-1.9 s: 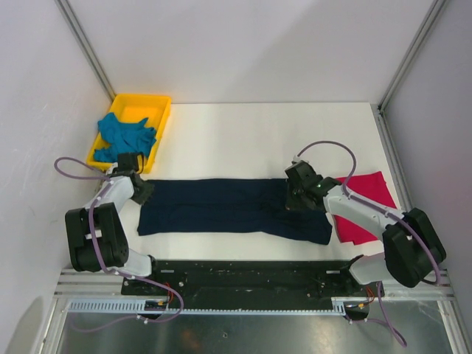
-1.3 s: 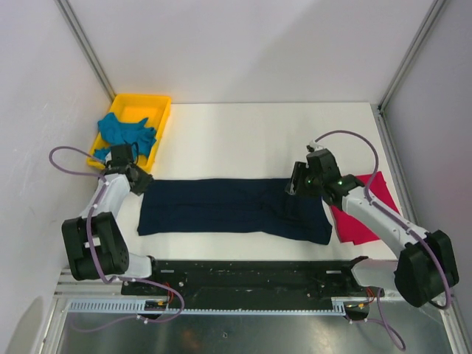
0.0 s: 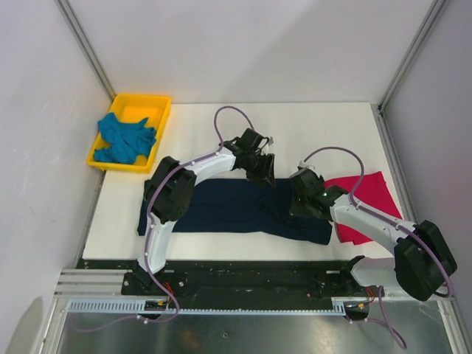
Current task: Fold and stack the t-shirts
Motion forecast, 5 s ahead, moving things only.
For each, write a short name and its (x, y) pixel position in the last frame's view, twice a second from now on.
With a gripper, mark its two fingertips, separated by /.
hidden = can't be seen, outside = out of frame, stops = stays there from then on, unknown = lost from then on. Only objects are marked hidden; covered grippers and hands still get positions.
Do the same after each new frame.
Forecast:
robot's left gripper: (266, 185)/(275, 185) (273, 192)/(281, 193) (277, 193)/(283, 194) (275, 198)/(275, 198) (261, 198)/(261, 198) (253, 202)/(253, 202) (253, 202)/(253, 202) (253, 202)/(253, 202) (254, 202)/(254, 202) (252, 201)/(255, 202) (248, 190)/(258, 190)
robot's right gripper: (292, 211)/(292, 211) (291, 212)/(291, 212) (291, 213)/(291, 213) (291, 212)/(291, 212) (290, 209)/(298, 210) (295, 201)/(305, 203) (287, 204)/(296, 206) (287, 207)/(289, 208) (295, 202)/(295, 202) (298, 211)/(307, 212) (295, 208)/(299, 209)

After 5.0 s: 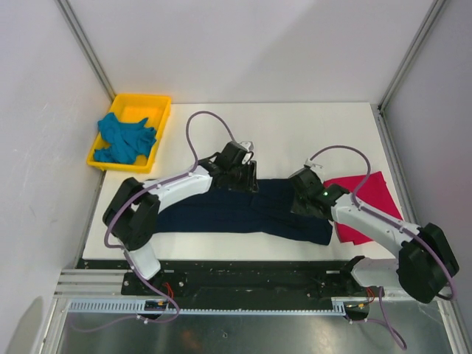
navy blue t-shirt: (237, 207) (237, 207) (237, 207) (237, 204) (236, 202) (232, 193) (228, 175) (233, 175) (251, 179) (259, 181) (259, 181)
robot's left gripper: (248, 189)/(258, 190) (229, 194)/(239, 194) (220, 196)/(229, 195) (218, 196)/(228, 196) (210, 199)/(220, 197) (204, 202)/(214, 201) (200, 212)/(209, 212) (210, 219)/(216, 219) (245, 227)/(251, 228) (265, 222)/(275, 223) (218, 222)/(226, 222)
robot's right gripper: (294, 208)/(298, 209) (292, 222)/(296, 223) (302, 224)/(309, 229) (308, 239)/(315, 247) (312, 226)/(317, 234) (307, 182)/(311, 188) (291, 130)/(298, 136) (298, 137)/(309, 144) (302, 143)/(313, 149) (303, 148)/(314, 154) (279, 215)/(290, 219)

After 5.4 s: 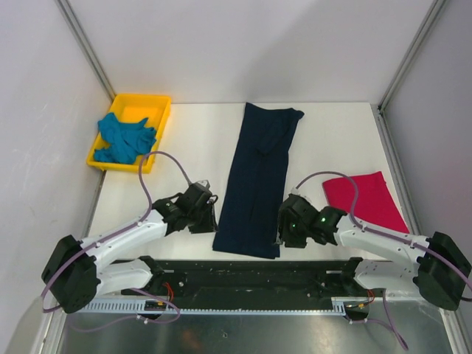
navy blue t-shirt: (259, 181) (259, 181) (261, 180) (263, 180) (263, 181) (263, 184) (264, 175) (266, 161) (267, 155) stops
robot's left gripper: (209, 229)/(217, 228) (208, 233)/(216, 233) (213, 240)/(220, 240) (220, 246)/(228, 247) (225, 248)/(228, 248) (229, 252)/(229, 252) (239, 220)/(239, 220) (249, 175)/(249, 175) (243, 159)/(243, 159) (241, 151)/(245, 150) (228, 158)/(235, 155)
robot's right gripper: (274, 242)/(285, 244) (270, 251)/(281, 252) (275, 254)/(277, 255) (288, 251)/(288, 251) (287, 255)/(287, 255) (286, 259)/(286, 259) (287, 225)/(287, 225) (290, 174)/(290, 174) (292, 160)/(292, 160) (286, 149)/(292, 152) (290, 157)/(297, 160)

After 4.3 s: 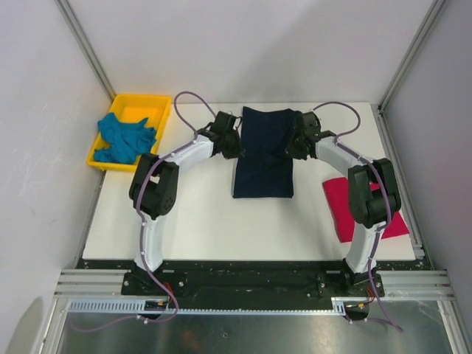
robot's left gripper: (243, 155)/(243, 155) (228, 150)/(241, 146) (227, 188)/(231, 186) (229, 192)/(234, 190) (232, 195)/(237, 193) (237, 194)/(237, 194) (230, 186)/(230, 186) (228, 192)/(228, 192) (227, 193)/(227, 193) (227, 194)/(227, 194) (224, 193)/(224, 193)
robot's right gripper: (289, 154)/(289, 154) (286, 146)/(298, 152) (292, 188)/(296, 190) (288, 192)/(292, 194) (287, 194)/(293, 196) (289, 194)/(289, 194) (299, 192)/(299, 192) (285, 201)/(293, 204) (281, 196)/(287, 200) (283, 196)/(283, 196) (292, 190)/(292, 190)

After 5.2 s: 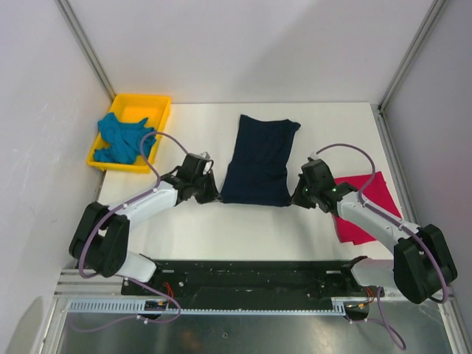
navy blue t-shirt: (260, 162) (258, 182) (257, 187) (257, 187) (257, 185) (257, 185) (258, 188) stops
robot's left gripper: (221, 198)/(221, 198) (215, 229)/(215, 229) (209, 223)/(213, 222) (225, 219)/(225, 219) (227, 223)/(227, 223) (229, 220)/(230, 220) (228, 211)/(229, 211) (217, 217)/(219, 216) (214, 221)/(217, 220) (210, 230)/(215, 229) (213, 233)/(219, 232)
robot's right gripper: (290, 201)/(290, 201) (286, 237)/(292, 239) (276, 211)/(280, 212) (256, 198)/(259, 199) (265, 181)/(268, 182) (271, 192)/(274, 194) (277, 223)/(281, 225) (285, 234)/(291, 237) (280, 241)/(287, 245) (283, 243)/(283, 243) (284, 243)/(284, 243)

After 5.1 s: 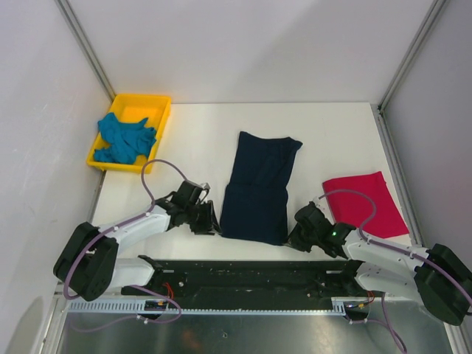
navy blue t-shirt: (260, 190) (260, 190) (260, 190) (260, 190) (262, 193) (264, 196) (268, 186) (271, 170) (271, 157) stops
robot's left gripper: (215, 233)/(221, 231) (217, 234)/(220, 234) (216, 238)/(221, 236) (220, 234)/(224, 233) (223, 233)/(223, 233) (222, 242)/(222, 242) (235, 198)/(235, 198) (247, 141)/(247, 141) (240, 138)/(250, 133) (235, 140)/(241, 137) (243, 170)/(246, 169)
robot's right gripper: (284, 243)/(284, 243) (284, 242)/(284, 242) (284, 242)/(284, 242) (285, 243)/(285, 243) (286, 243)/(286, 243) (287, 256)/(287, 256) (300, 211)/(300, 211) (307, 150)/(307, 150) (300, 134)/(310, 141) (294, 144)/(302, 149) (277, 164)/(284, 167)

